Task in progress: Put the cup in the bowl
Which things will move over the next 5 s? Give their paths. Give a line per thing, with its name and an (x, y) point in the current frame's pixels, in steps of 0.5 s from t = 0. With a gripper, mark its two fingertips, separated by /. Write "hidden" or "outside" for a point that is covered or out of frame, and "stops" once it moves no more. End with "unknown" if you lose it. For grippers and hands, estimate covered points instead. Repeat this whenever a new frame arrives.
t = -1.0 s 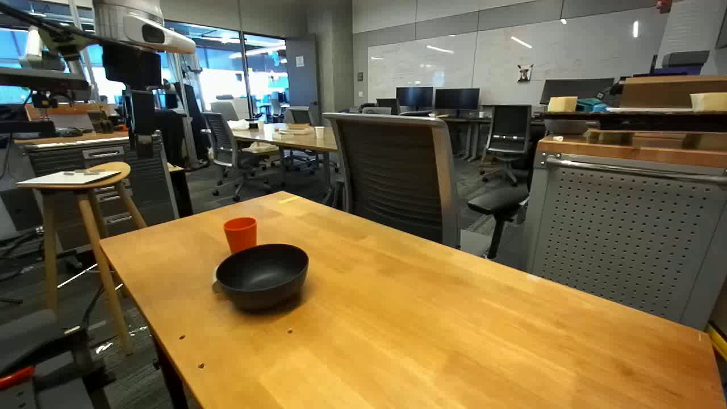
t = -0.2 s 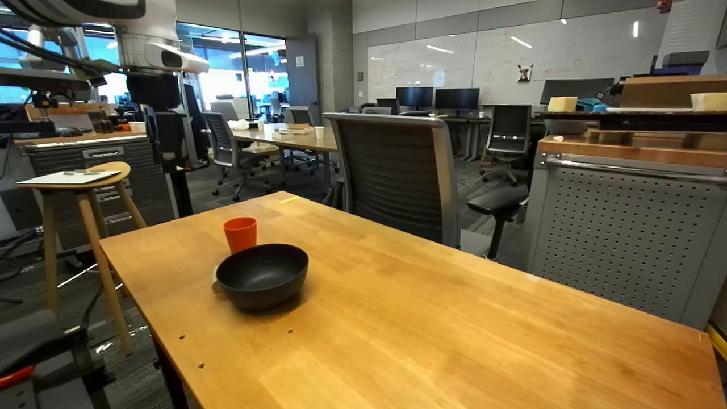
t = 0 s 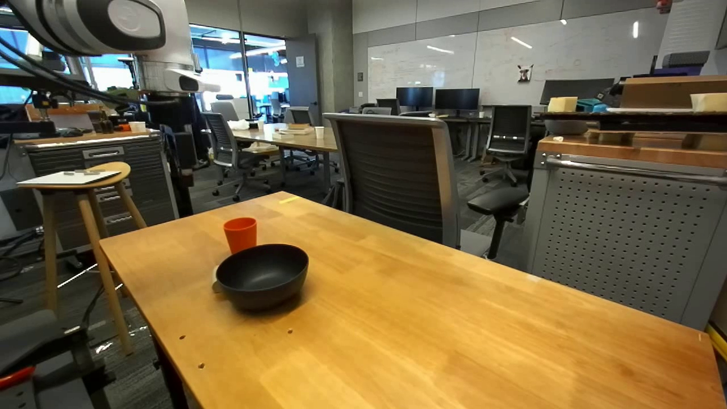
orange plastic cup: (241, 235) (241, 235) (241, 235) (241, 236) (234, 236) (252, 208) (247, 224) (234, 253) (241, 260) (238, 260) (230, 259)
black bowl: (262, 276) (262, 276) (262, 276) (262, 276) (262, 276) (262, 276) (260, 275) (257, 274) (238, 274) stops
gripper: (189, 186)/(178, 177) (222, 211)/(209, 203) (244, 227)/(231, 219) (252, 238)/(243, 232) (236, 243)/(236, 242) (253, 210)/(252, 209) (272, 201)/(272, 201) (228, 253)/(229, 253) (238, 268)/(239, 267) (244, 269)/(245, 265) (223, 268)/(224, 253)

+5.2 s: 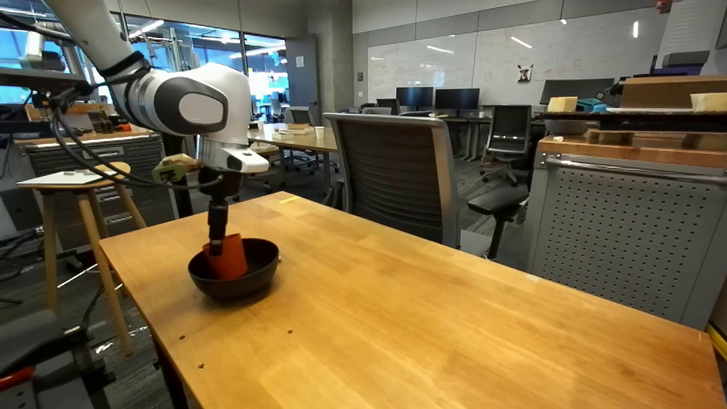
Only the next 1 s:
gripper: (216, 256)/(216, 239) (205, 199)/(199, 191) (163, 137)/(147, 133)

